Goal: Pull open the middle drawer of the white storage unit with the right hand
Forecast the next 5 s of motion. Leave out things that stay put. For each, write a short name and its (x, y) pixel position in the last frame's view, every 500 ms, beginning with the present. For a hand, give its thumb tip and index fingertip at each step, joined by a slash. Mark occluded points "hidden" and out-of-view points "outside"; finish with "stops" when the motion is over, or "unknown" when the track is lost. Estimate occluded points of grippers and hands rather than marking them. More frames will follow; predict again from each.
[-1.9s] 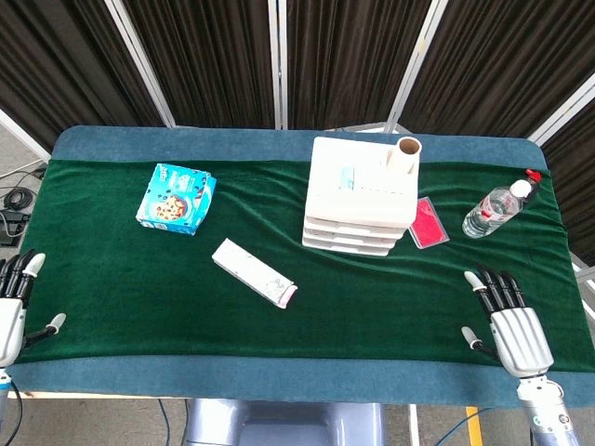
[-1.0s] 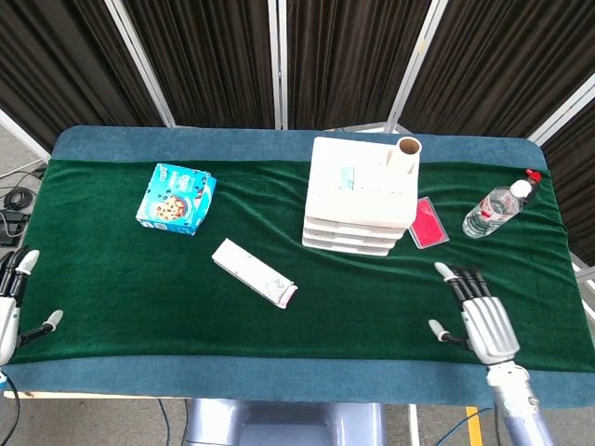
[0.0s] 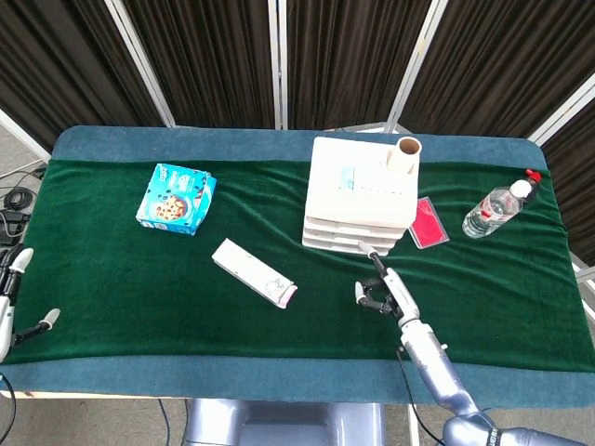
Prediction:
clear drawer with green packets: (358, 196) (358, 196) (358, 196) (358, 196) (355, 198) (356, 203) (357, 208) stops
right robot hand: (358, 283)/(360, 243) (350, 272)/(351, 236) (343, 265)/(344, 229) (341, 261)/(341, 227) (339, 259)/(341, 231) (342, 264)/(344, 237) (347, 272)/(347, 246) (351, 277)/(341, 251) (361, 276)/(352, 244) (366, 274)/(356, 246) (368, 271)/(357, 244)

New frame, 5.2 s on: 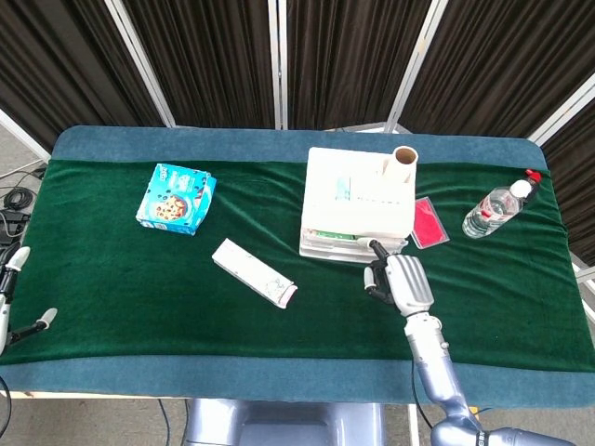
clear drawer with green packets: (357, 209) (357, 209) (357, 209) (356, 211) (356, 214) (355, 222) (355, 230) (355, 230) (355, 234) (356, 239) (356, 239)
right robot hand: (368, 269)/(358, 241) (370, 265)/(359, 239) (371, 263)/(362, 236) (371, 265)/(360, 242) (371, 266)/(362, 245) (373, 270)/(365, 253) (375, 274)/(368, 260) (375, 274)/(369, 258) (376, 276)/(368, 264) (378, 282)/(370, 274) (403, 298)/(399, 275)

